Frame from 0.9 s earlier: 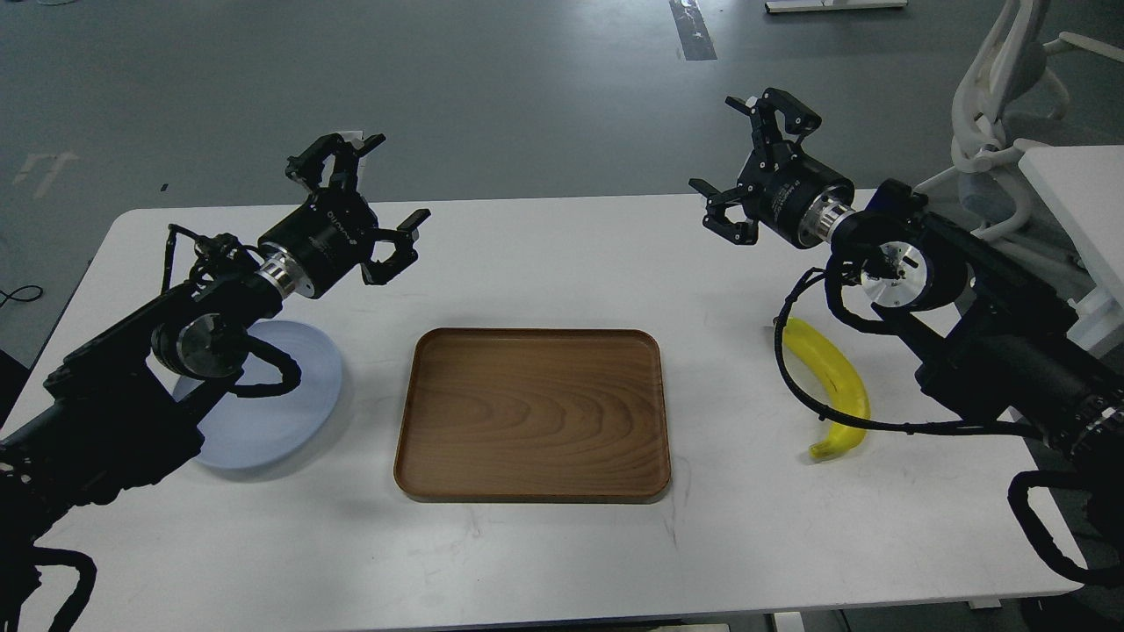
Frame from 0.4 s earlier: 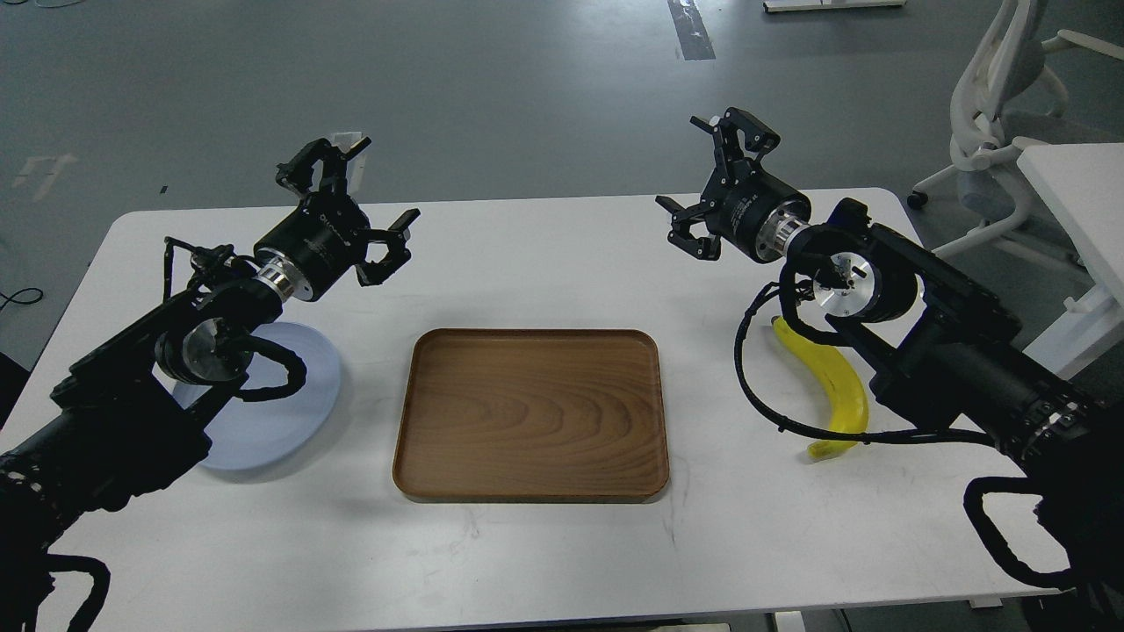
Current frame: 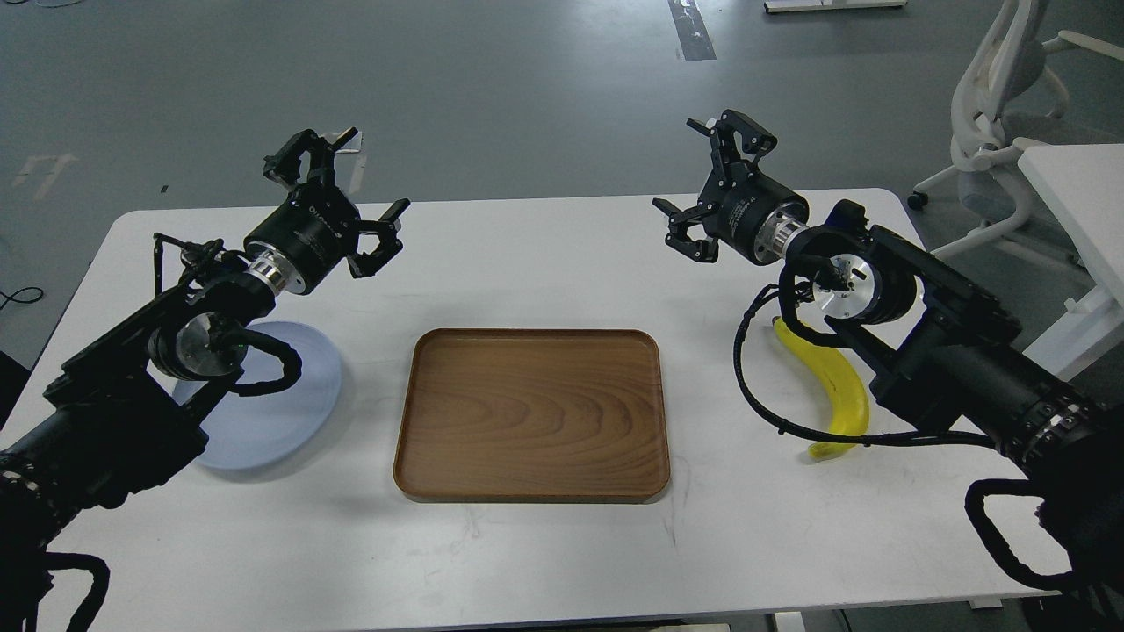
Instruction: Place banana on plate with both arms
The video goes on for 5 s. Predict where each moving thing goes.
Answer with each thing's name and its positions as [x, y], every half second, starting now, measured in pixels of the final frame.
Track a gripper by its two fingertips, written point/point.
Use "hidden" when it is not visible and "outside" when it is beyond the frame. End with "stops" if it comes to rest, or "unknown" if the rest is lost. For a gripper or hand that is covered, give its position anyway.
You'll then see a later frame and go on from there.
light blue plate: [256, 395] [256, 395] [256, 395] [256, 395] [256, 395] [256, 395] [256, 395] [256, 395] [260, 400] [290, 370] [461, 350]
robot's left gripper: [347, 129]/[398, 193] [345, 132]/[395, 195] [348, 138]/[396, 201] [352, 132]/[399, 196] [370, 140]/[337, 170] [206, 288]/[139, 286] [191, 366]/[128, 367] [208, 380]/[168, 382] [191, 389]/[191, 389] [209, 357]/[209, 357] [394, 299]/[394, 299]
robot's right gripper: [696, 121]/[661, 193] [698, 121]/[663, 193] [697, 121]/[662, 193] [694, 120]/[660, 192] [695, 131]/[662, 202] [691, 134]/[659, 205] [686, 136]/[657, 208] [689, 137]/[660, 209] [691, 140]/[662, 211] [691, 125]/[661, 197] [704, 97]/[671, 171]

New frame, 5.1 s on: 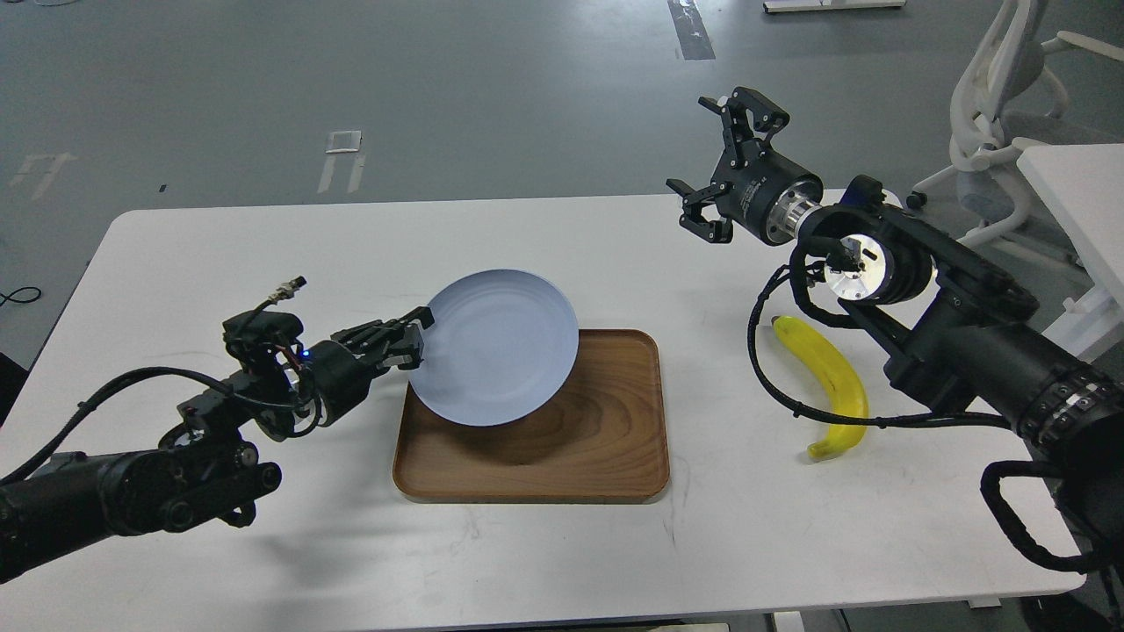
light blue plate: [494, 348] [530, 400] stops
yellow banana: [834, 383] [834, 383] [834, 383] [834, 383] [834, 383] [834, 383] [775, 353] [623, 351] [569, 372] [546, 388] [543, 390]
robot's left gripper: [422, 308]/[422, 308] [476, 357]/[476, 357] [495, 364]/[469, 357] [487, 232]/[446, 244] [361, 81]/[388, 160] [320, 89]/[359, 165] [309, 88]/[349, 163] [306, 87]/[346, 162] [297, 89]/[338, 163] [290, 92]/[333, 165] [302, 109]/[345, 179]
robot's right gripper: [707, 98]/[674, 172] [715, 99]/[681, 173] [717, 100]/[683, 173] [727, 112]/[698, 186] [772, 281]/[830, 285] [807, 363]/[856, 348] [787, 375]/[787, 375] [598, 332]/[598, 332] [551, 398]/[584, 351] [521, 315]/[571, 284] [703, 61]/[686, 140]

